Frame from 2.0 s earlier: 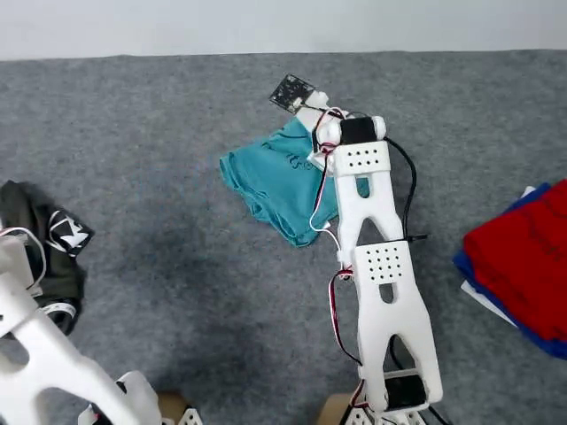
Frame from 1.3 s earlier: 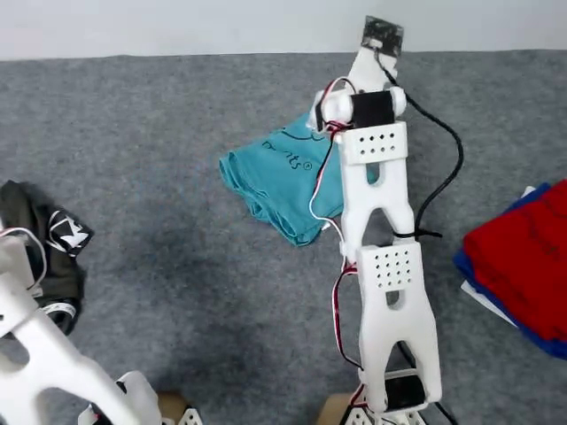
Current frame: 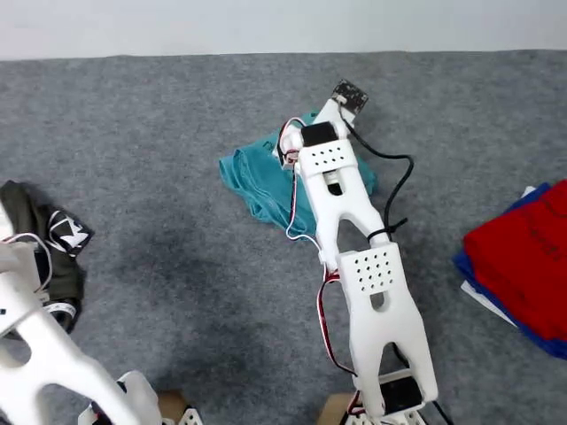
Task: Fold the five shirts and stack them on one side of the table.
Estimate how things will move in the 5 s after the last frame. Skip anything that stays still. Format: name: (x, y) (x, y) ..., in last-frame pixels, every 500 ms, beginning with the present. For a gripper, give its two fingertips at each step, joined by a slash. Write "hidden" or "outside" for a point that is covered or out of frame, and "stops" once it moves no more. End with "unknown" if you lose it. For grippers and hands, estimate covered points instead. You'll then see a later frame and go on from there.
teal shirt: (297, 179) (294, 168) (352, 138) (411, 108) (477, 120) (504, 177) (520, 226) (527, 244) (527, 246) (525, 247) (521, 250)
left gripper: (46, 279)/(24, 283) (46, 279)/(24, 283) (46, 280)/(24, 284) (46, 281)/(24, 285) (44, 280)/(23, 284) (47, 277)/(26, 281) (55, 274)/(32, 277) (60, 273)/(37, 274) stops
right gripper: (283, 159)/(310, 175) (315, 163)/(324, 168) (364, 126)/(374, 133) (413, 90)/(423, 97) (481, 87)/(491, 96) (521, 134)/(529, 143) (549, 182)/(556, 190) outside outside (512, 228)/(540, 243) (512, 224)/(538, 240)

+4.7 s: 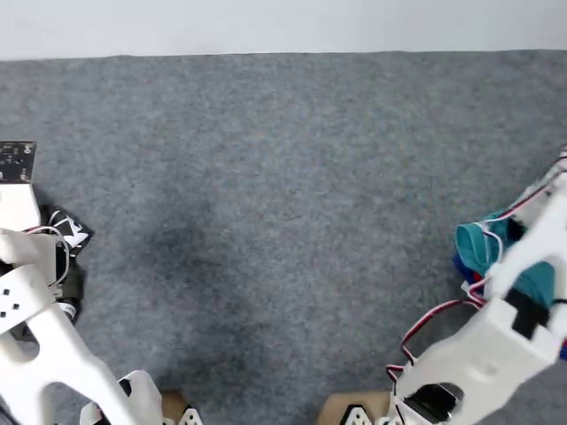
teal shirt: (524, 248) (519, 251) (516, 252) stops
right gripper: (512, 228)/(540, 243) (512, 221)/(536, 238) (518, 216)/(536, 232) (522, 215)/(535, 229) (505, 217)/(523, 232) (489, 220)/(510, 234) (503, 234)/(525, 248) (517, 248)/(540, 262) (505, 276)/(530, 292) outside outside

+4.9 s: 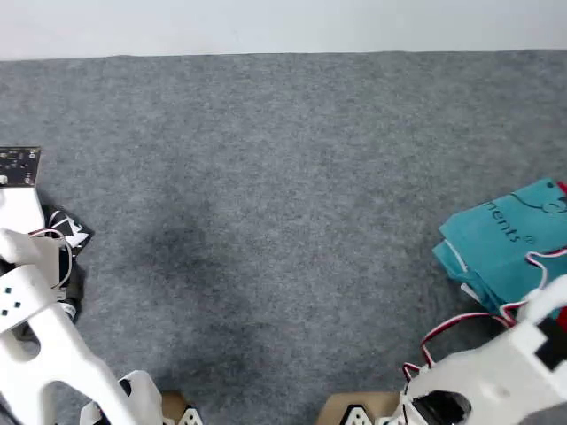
dark olive printed shirt: (37, 264) (37, 264) (37, 264) (37, 264) (37, 263) (37, 262) (51, 240) (128, 228) (202, 221) (203, 221) (204, 215)
left gripper: (64, 274)/(40, 276) (67, 275)/(40, 276) (70, 276)/(41, 276) (65, 262)/(37, 260) (38, 250)/(18, 249) (34, 245)/(25, 244) (67, 180)/(56, 180) (143, 162)/(118, 161) (201, 176)/(164, 171) (170, 230)/(147, 223) (176, 213)/(167, 209)
right gripper: outside outside (535, 236)/(549, 248) (517, 262)/(529, 274) (500, 285)/(509, 296) (496, 288)/(505, 298) (496, 288)/(505, 298) (492, 286)/(501, 296) (474, 280)/(485, 287) (431, 275)/(442, 278) (423, 292)/(434, 295)

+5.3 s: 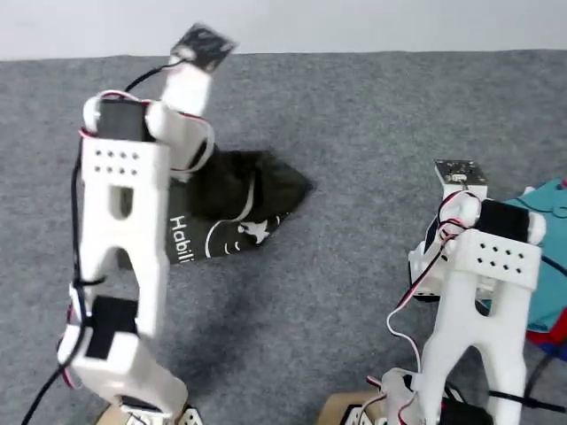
dark olive printed shirt: (204, 205) (217, 213) (230, 220) (237, 224) (237, 224) (237, 224) (238, 223) (238, 222) (239, 222) (247, 222) (260, 224)
left gripper: (184, 168)/(175, 165) (181, 171)/(155, 166) (177, 173)/(136, 167) (137, 177)/(82, 171) (78, 193)/(22, 195) (67, 210)/(10, 211) (71, 214)/(13, 213) (74, 218)/(17, 216) (84, 217)/(28, 214) (113, 206)/(60, 202) (167, 191)/(118, 185)
right gripper: (423, 292)/(434, 295) (410, 286)/(424, 287) (396, 280)/(414, 279) (348, 276)/(372, 269) (277, 274)/(297, 256) (277, 269)/(287, 259) (288, 250)/(295, 245) (297, 243)/(305, 238) (310, 239)/(318, 234) (341, 222)/(349, 216) (382, 205)/(390, 200)

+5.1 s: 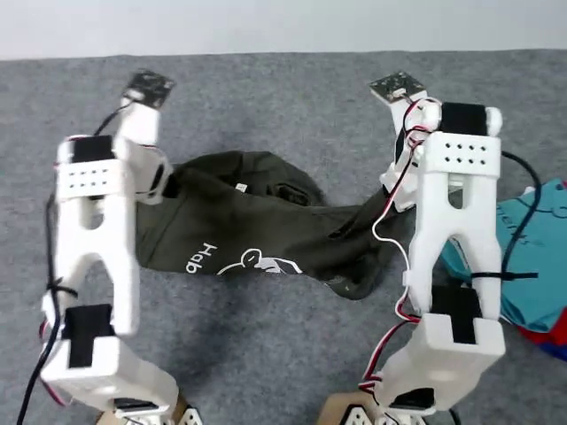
dark olive printed shirt: (263, 224) (263, 223) (263, 222) (260, 188) (260, 155) (273, 174) (286, 243) (292, 310) (292, 279) (292, 248) (288, 236)
left gripper: (177, 188)/(129, 182) (195, 181)/(164, 172) (180, 166)/(172, 164) (146, 106)/(136, 104) (95, 44)/(83, 43) (38, 45)/(28, 46) (7, 75)/(0, 78) outside outside (4, 155)/(0, 159) (64, 120)/(52, 121)
right gripper: (390, 202)/(399, 197) (387, 201)/(396, 196) (384, 200)/(392, 195) (398, 176)/(407, 170) (433, 141)/(445, 135) (500, 122)/(513, 118) (545, 146)/(558, 143) outside outside outside (493, 119)/(505, 121)

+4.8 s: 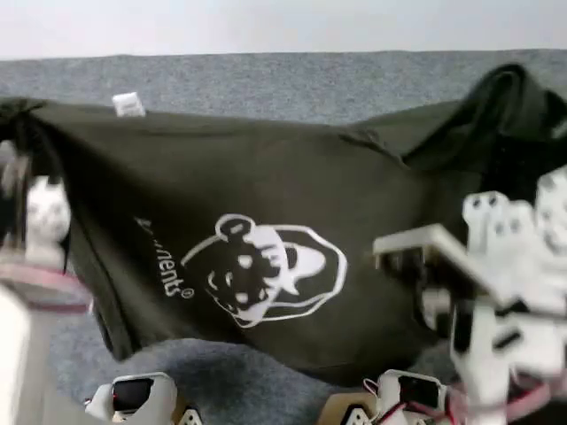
dark olive printed shirt: (288, 235) (288, 237) (285, 228) (284, 186) (283, 173) (283, 209) (282, 217) (283, 228) (283, 236) (283, 244) (283, 245)
left gripper: (21, 115)/(9, 117) (128, 128)/(118, 127) (154, 117)/(145, 115) (162, 70)/(153, 68) (172, 57)/(163, 55) (170, 133)/(161, 129) (172, 161)/(163, 158) (172, 205)/(163, 200) (151, 229)/(142, 225) (155, 248)/(146, 243) (159, 250)/(147, 244)
right gripper: (536, 115)/(549, 115) (429, 126)/(438, 129) (415, 106)/(423, 109) (406, 44)/(415, 46) (403, 21)/(412, 24) (379, 96)/(388, 91) (367, 138)/(375, 133) (370, 154)/(379, 149) (372, 241)/(381, 236) (369, 305)/(378, 301) (368, 313)/(377, 309)

